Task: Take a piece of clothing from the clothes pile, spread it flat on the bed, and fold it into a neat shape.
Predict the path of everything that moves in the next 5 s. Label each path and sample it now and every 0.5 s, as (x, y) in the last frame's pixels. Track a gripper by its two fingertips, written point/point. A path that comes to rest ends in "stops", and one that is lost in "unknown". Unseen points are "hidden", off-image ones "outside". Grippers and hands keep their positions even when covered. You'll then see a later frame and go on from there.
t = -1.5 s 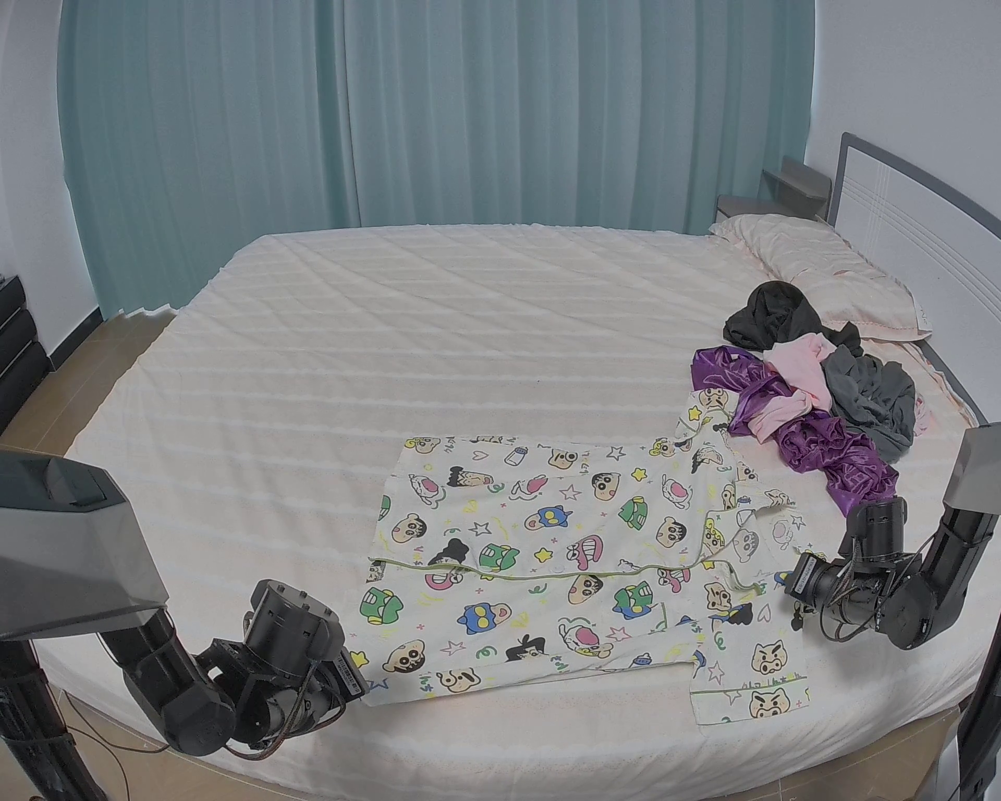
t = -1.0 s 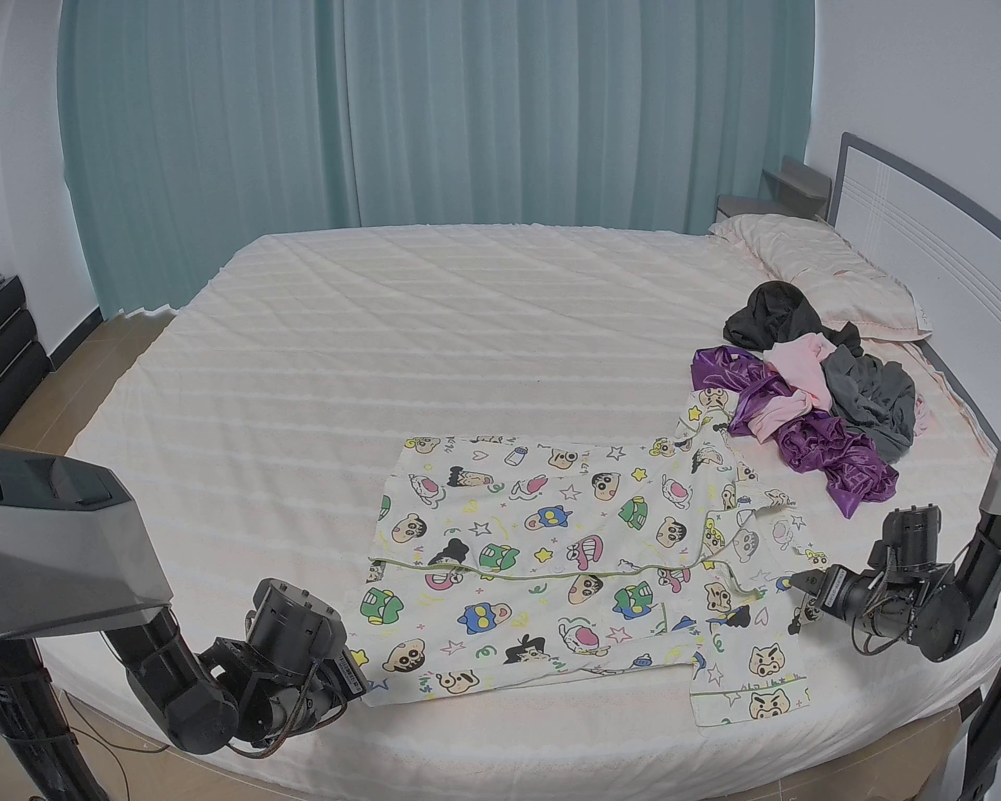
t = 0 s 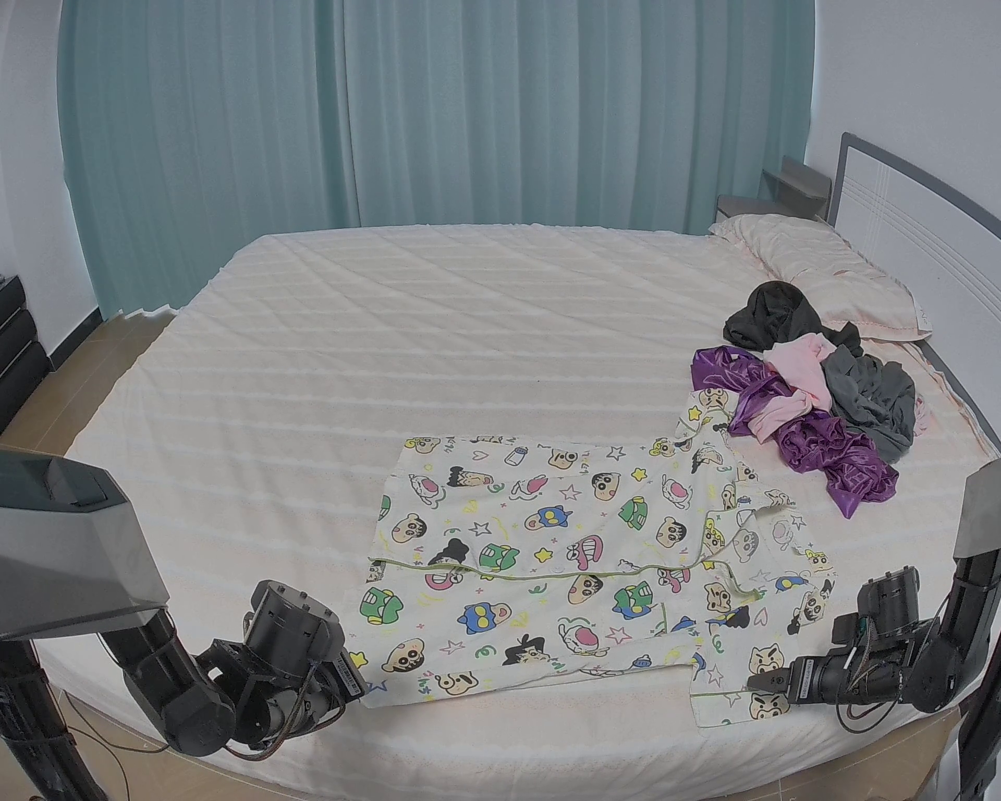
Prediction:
white cartoon-print shirt: (590, 562) (591, 570) (592, 578) (594, 590) (596, 605) (597, 621) (599, 617) (597, 602) (594, 590) (588, 570) (587, 566)
robot's left gripper: (339, 679)/(342, 678) (337, 678)/(340, 677) (332, 668)/(335, 666) (334, 698)/(337, 697) (327, 728)/(331, 727) (332, 752)/(336, 752) (343, 738)/(347, 738) (326, 686)/(330, 685) (352, 640)/(355, 637) (356, 603)/(359, 600) (361, 585)/(363, 582)
robot's right gripper: (751, 680)/(807, 681) (773, 688)/(784, 688) (792, 693)/(795, 693) (819, 721)/(821, 720) (833, 748)/(836, 747) (845, 770)/(848, 768) (848, 747)/(850, 746) (854, 684)/(857, 683) (835, 617)/(838, 618) (817, 563)/(820, 564) (805, 541)/(807, 543)

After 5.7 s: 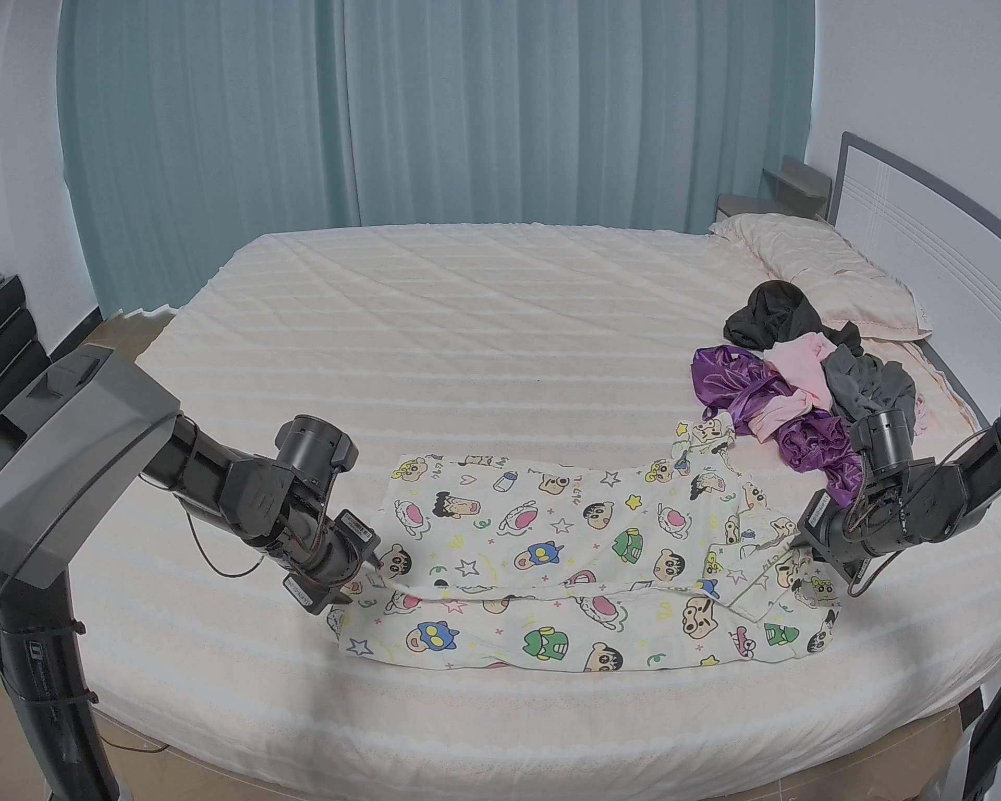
robot's left gripper: (353, 596)/(376, 569) (322, 614)/(372, 553) (314, 618)/(365, 551) (314, 627)/(368, 561) (313, 624)/(366, 556) (314, 630)/(368, 563) (315, 639)/(370, 573) (322, 643)/(380, 578) (321, 641)/(379, 577) (303, 643)/(362, 580) (299, 642)/(356, 579)
robot's right gripper: (795, 546)/(801, 552) (781, 529)/(821, 585) (764, 540)/(804, 592) (757, 542)/(796, 593) (780, 563)/(781, 565) (805, 557)/(807, 560) (820, 571)/(823, 574) (816, 603)/(823, 609) (770, 588)/(828, 626) (660, 573)/(727, 610) (613, 580)/(680, 614)

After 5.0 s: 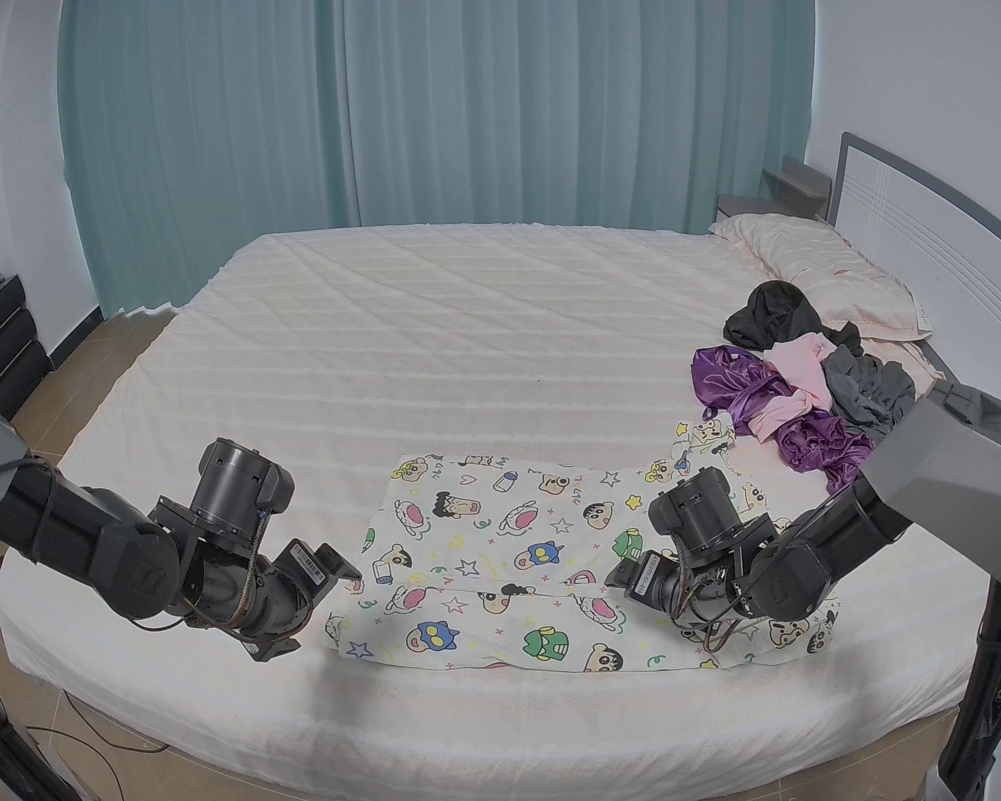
robot's left gripper: (299, 642)/(356, 579) (299, 643)/(357, 580) (299, 627)/(369, 590) (332, 608)/(402, 587) (326, 616)/(396, 603) (333, 621)/(402, 608) (361, 630)/(365, 630) (341, 657)/(345, 657) (326, 659)/(356, 656) (294, 652)/(368, 640) (278, 652)/(349, 622)
robot's right gripper: (613, 580)/(680, 614) (614, 553)/(677, 590) (640, 548)/(708, 582) (712, 572)/(778, 598) (740, 591)/(809, 603) (734, 604)/(803, 609) (726, 625)/(793, 629) (729, 626)/(796, 631) (729, 623)/(796, 628) (744, 607)/(811, 615) (771, 599)/(836, 616)

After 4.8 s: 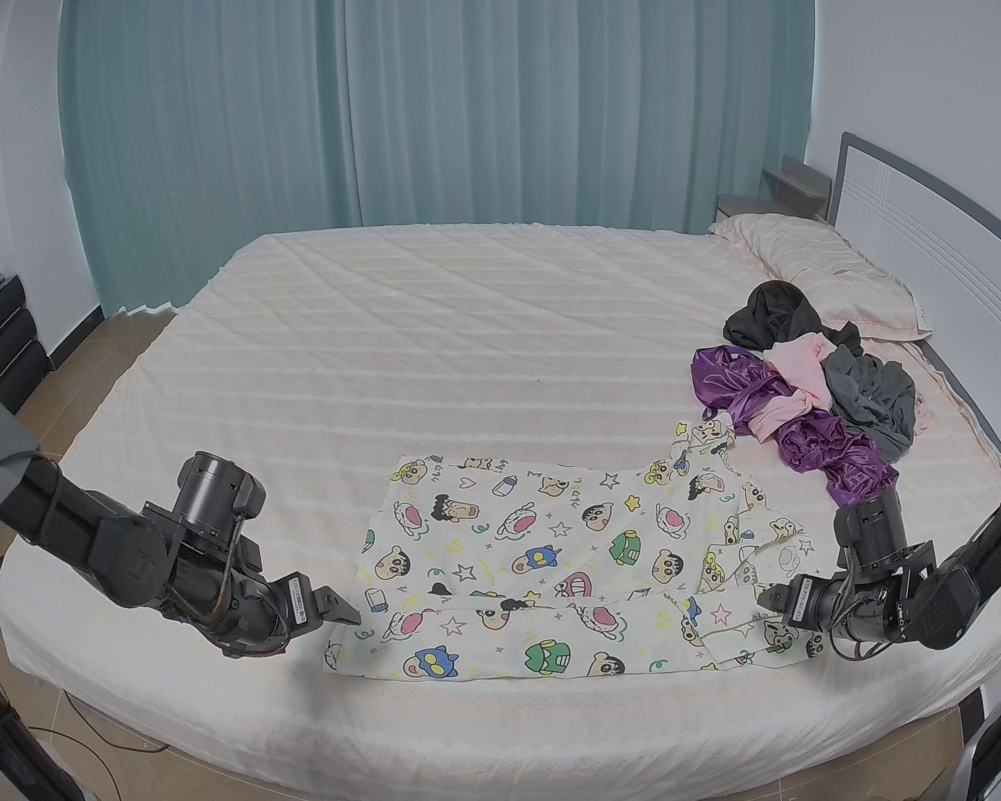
white cartoon-print shirt: (583, 569) (585, 600) (577, 615) (563, 620) (546, 622) (544, 623) (544, 623) (544, 623) (544, 622) stops
robot's left gripper: (285, 649)/(357, 623) (267, 662)/(338, 631) (266, 664)/(336, 630) (274, 670)/(345, 635) (279, 593)/(346, 551) (306, 515)/(369, 482) (335, 512)/(392, 483) (352, 524)/(404, 498) (369, 503)/(371, 501) (350, 479)/(352, 477) (332, 481)/(334, 479)
robot's right gripper: (763, 598)/(828, 612) (775, 597)/(839, 615) (774, 595)/(838, 613) (773, 596)/(838, 613) (773, 598)/(837, 615) (776, 613)/(838, 633) (774, 620)/(836, 640) (767, 622)/(830, 641) (754, 569)/(815, 595) (723, 467)/(779, 503) (705, 485)/(759, 513)

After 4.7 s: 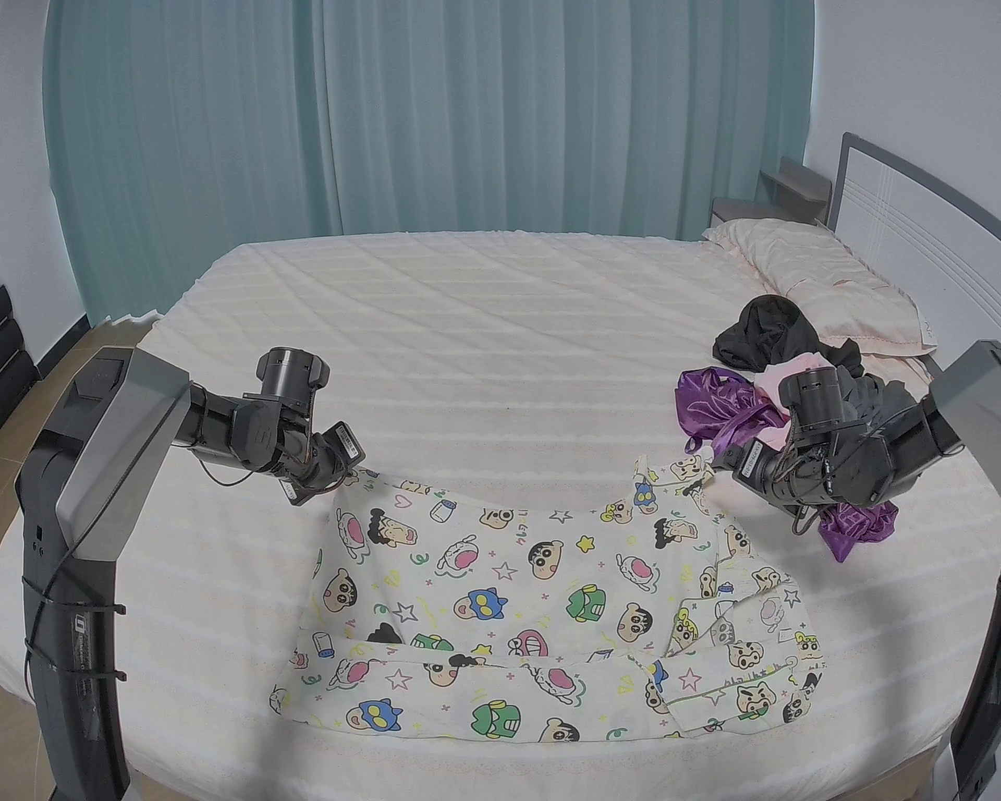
robot's left gripper: (345, 476)/(347, 474) (325, 485)/(328, 483) (319, 488)/(322, 486) (317, 494)/(319, 492) (315, 500)/(317, 498) (316, 504)/(319, 502) (316, 506)/(318, 504) (316, 508)/(319, 507) (315, 498)/(318, 496) (315, 465)/(317, 463) (314, 467)/(317, 465)
robot's right gripper: (717, 465)/(771, 500) (702, 498)/(756, 523) (694, 509)/(737, 528) (731, 528)/(734, 529) (748, 538)/(751, 540) (725, 510)/(775, 536) (685, 490)/(737, 515) (675, 516)/(693, 524) (694, 477)/(696, 479) (701, 435)/(703, 437) (699, 455)/(712, 466)

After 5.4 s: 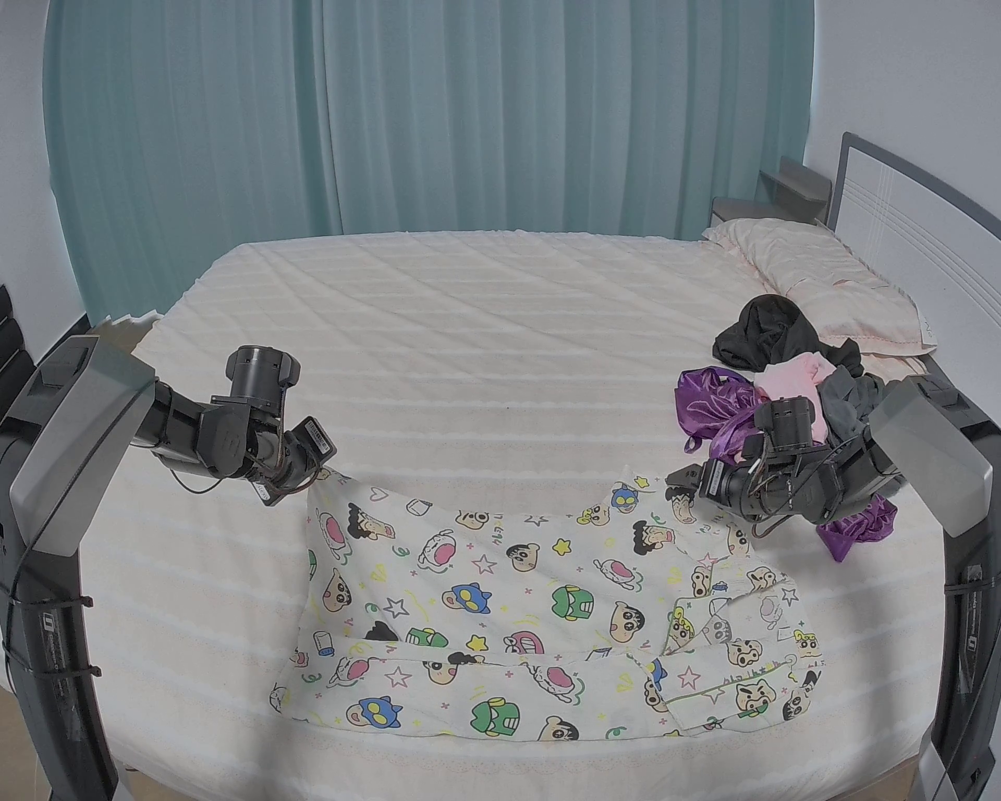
white cartoon-print shirt: (535, 615) (535, 615) (534, 605) (533, 601) (534, 606) (537, 621) (542, 645) stops
robot's left gripper: (315, 470)/(317, 469) (314, 475)/(317, 473) (314, 465)/(316, 463) (316, 457)/(319, 455) (311, 475)/(314, 474) (296, 519)/(299, 517) (299, 567)/(302, 565) (270, 627)/(336, 603) (256, 616)/(317, 576) (259, 615)/(312, 558) (280, 634)/(334, 574)
robot's right gripper: (670, 480)/(718, 503) (682, 503)/(684, 504) (694, 462)/(696, 463) (703, 445)/(705, 447) (717, 467)/(719, 468) (730, 507)/(733, 508) (738, 571)/(741, 572) (719, 594)/(771, 602) (731, 585)/(779, 608) (734, 584)/(745, 591) (755, 602)/(758, 604)

